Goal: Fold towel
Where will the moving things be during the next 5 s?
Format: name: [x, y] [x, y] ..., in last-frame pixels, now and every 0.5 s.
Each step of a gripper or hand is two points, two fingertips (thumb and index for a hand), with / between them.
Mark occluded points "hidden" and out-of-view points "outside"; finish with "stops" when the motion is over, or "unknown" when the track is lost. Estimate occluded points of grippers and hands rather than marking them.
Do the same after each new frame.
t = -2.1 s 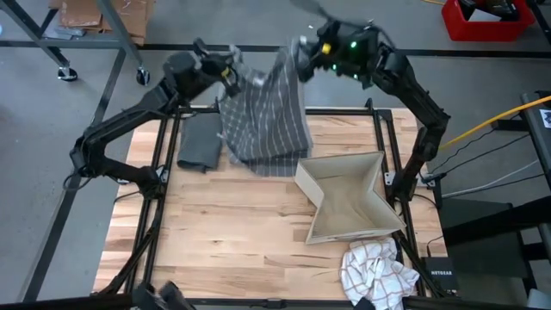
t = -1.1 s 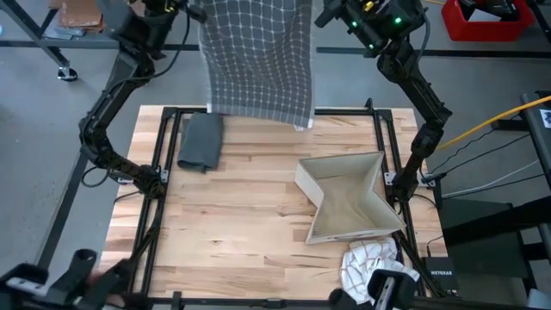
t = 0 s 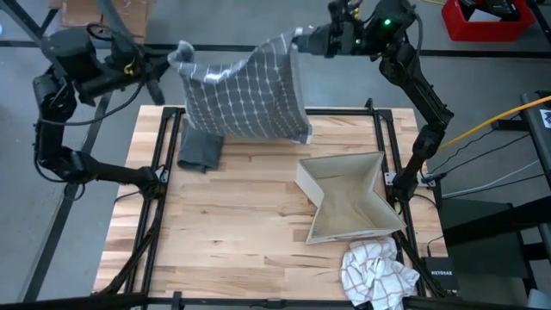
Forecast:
gray checkered towel: [246, 95] [239, 111] [220, 101] [209, 102] [219, 110] [230, 124] [241, 137] [241, 148] [240, 158] [241, 171] [241, 180]
robot's left gripper: [179, 54]/[179, 54] [171, 63]/[171, 63] [106, 42]/[106, 42] [90, 31]/[90, 31] [152, 26]/[152, 26] [198, 40]/[198, 40] [181, 56]/[181, 56] [176, 95]/[176, 95] [178, 112]/[178, 112] [186, 139]/[186, 139] [176, 174]/[176, 174]
robot's right gripper: [289, 41]/[289, 41] [290, 71]/[290, 71] [308, 47]/[307, 47] [305, 22]/[305, 22] [292, 11]/[292, 11] [288, 35]/[288, 35] [288, 74]/[288, 74] [287, 112]/[287, 112] [292, 135]/[292, 135] [302, 161]/[301, 161] [291, 184]/[291, 184]

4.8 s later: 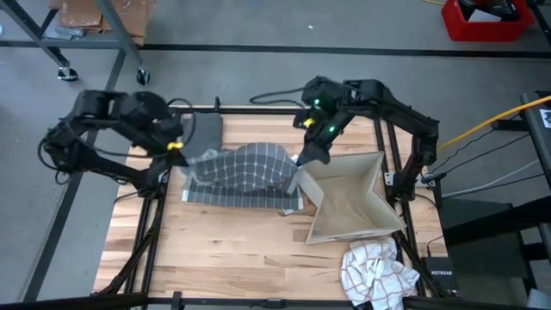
robot's left gripper: [186, 165]/[186, 165] [155, 187]/[155, 187] [156, 199]/[156, 199] [168, 206]/[168, 206] [177, 178]/[177, 178] [185, 160]/[185, 160] [190, 155]/[191, 156] [189, 145]/[193, 148] [192, 163]/[193, 165] [201, 183]/[201, 183] [198, 195]/[198, 195]
robot's right gripper: [296, 167]/[296, 167] [292, 211]/[292, 211] [296, 218]/[296, 218] [299, 225]/[299, 225] [294, 182]/[294, 182] [296, 163]/[296, 163] [296, 158]/[296, 158] [298, 148]/[298, 147] [292, 169]/[293, 168] [284, 195]/[285, 193] [287, 210]/[288, 208]

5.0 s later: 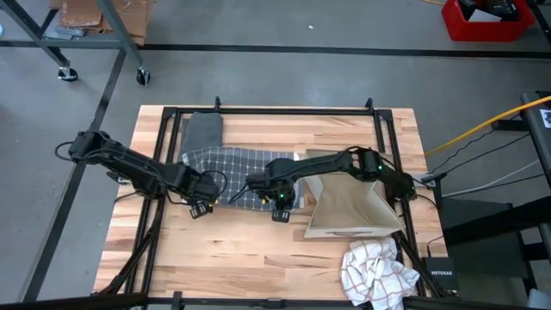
gray checkered towel: [244, 179] [244, 180] [244, 180] [241, 181] [230, 187] [227, 189] [227, 189] [227, 189] [227, 189] [234, 203] [238, 207]
human hand: outside outside outside outside outside [207, 3]/[210, 6] [150, 35]/[154, 41] [140, 43]/[145, 48] [114, 47]/[120, 53] [12, 65]/[21, 71] outside
robot's left gripper: [198, 195]/[198, 195] [181, 199]/[181, 199] [213, 202]/[213, 202] [208, 202]/[208, 202] [187, 206]/[187, 206] [189, 210]/[189, 210] [191, 209]/[191, 209] [191, 209]/[191, 209] [193, 204]/[193, 204] [194, 202]/[194, 202] [197, 200]/[197, 200]
robot's right gripper: [287, 210]/[288, 208] [295, 212]/[296, 211] [296, 212]/[297, 210] [296, 212]/[297, 210] [301, 208]/[301, 207] [295, 213]/[295, 212] [268, 186]/[268, 186] [272, 174]/[272, 174] [276, 176]/[276, 176] [282, 205]/[282, 205] [285, 233]/[285, 233]

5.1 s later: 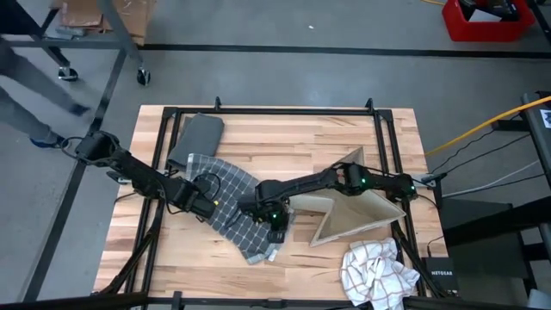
gray checkered towel: [238, 208] [240, 208] [240, 208] [240, 209] [239, 216] [239, 222] [239, 222] [239, 222] [244, 223] [237, 223] [234, 222]
robot's left gripper: [197, 199]/[197, 199] [207, 201]/[207, 201] [213, 213]/[213, 213] [200, 208]/[200, 208] [201, 202]/[201, 202] [213, 190]/[213, 190] [212, 197]/[212, 197] [217, 212]/[217, 212] [233, 220]/[233, 220] [215, 219]/[215, 219] [223, 220]/[223, 220]
robot's right gripper: [284, 235]/[284, 235] [267, 202]/[267, 202] [264, 181]/[264, 181] [271, 189]/[271, 189] [277, 216]/[277, 216] [274, 227]/[274, 227] [261, 206]/[261, 206] [244, 181]/[244, 181] [242, 180]/[242, 180] [265, 187]/[265, 187] [252, 176]/[252, 176]

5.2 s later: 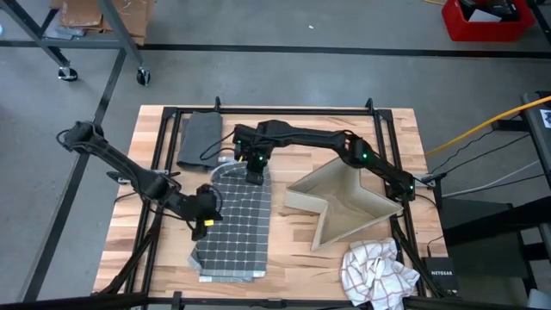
gray checkered towel: [234, 221] [234, 221] [234, 221] [234, 221] [234, 221] [234, 221] [234, 221] [234, 222] [237, 224] [236, 231] [225, 247]
beige fabric bin: [342, 201] [342, 201] [342, 201] [342, 201] [341, 201] [339, 202] [337, 204] [335, 207] [332, 209] stops
robot's left gripper: [222, 219]/[222, 219] [210, 213]/[210, 213] [204, 216]/[204, 217] [193, 221]/[197, 226] [186, 232]/[188, 240] [193, 254]/[183, 264] [202, 256]/[193, 264] [205, 258]/[196, 266] [211, 259]/[203, 267] [207, 269]/[206, 270] [188, 291]/[188, 291]
robot's right gripper: [249, 177]/[249, 177] [246, 202]/[246, 199] [251, 233]/[250, 223] [257, 247]/[257, 236] [247, 259]/[250, 246] [255, 275]/[251, 260] [255, 279]/[250, 265] [257, 281]/[252, 267] [251, 283]/[247, 270] [251, 285]/[251, 284] [243, 296]/[243, 295]

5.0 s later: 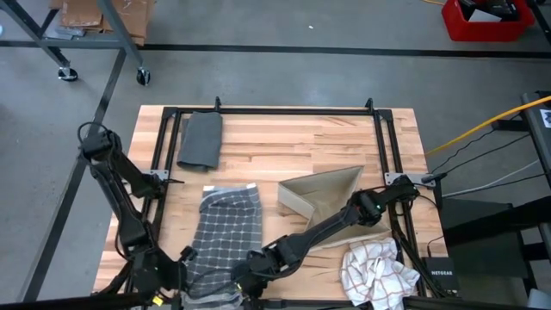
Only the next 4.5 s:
gray checkered towel: [224, 248] [220, 242] [220, 228] [225, 223] [229, 217] [232, 214] stops
robot's left gripper: [187, 291]/[187, 291] [185, 266]/[185, 266] [188, 238]/[188, 238] [192, 213]/[193, 213] [195, 201]/[196, 202] [194, 193]/[199, 197] [196, 181]/[202, 183] [207, 182]/[209, 183] [217, 189]/[217, 189] [217, 188]/[218, 188]
robot's right gripper: [243, 296]/[243, 296] [233, 278]/[233, 278] [229, 239]/[229, 239] [243, 220]/[243, 220] [245, 198]/[245, 198] [248, 202]/[256, 198] [249, 185]/[258, 181] [226, 188]/[235, 185] [230, 198]/[238, 195] [246, 203]/[255, 202]

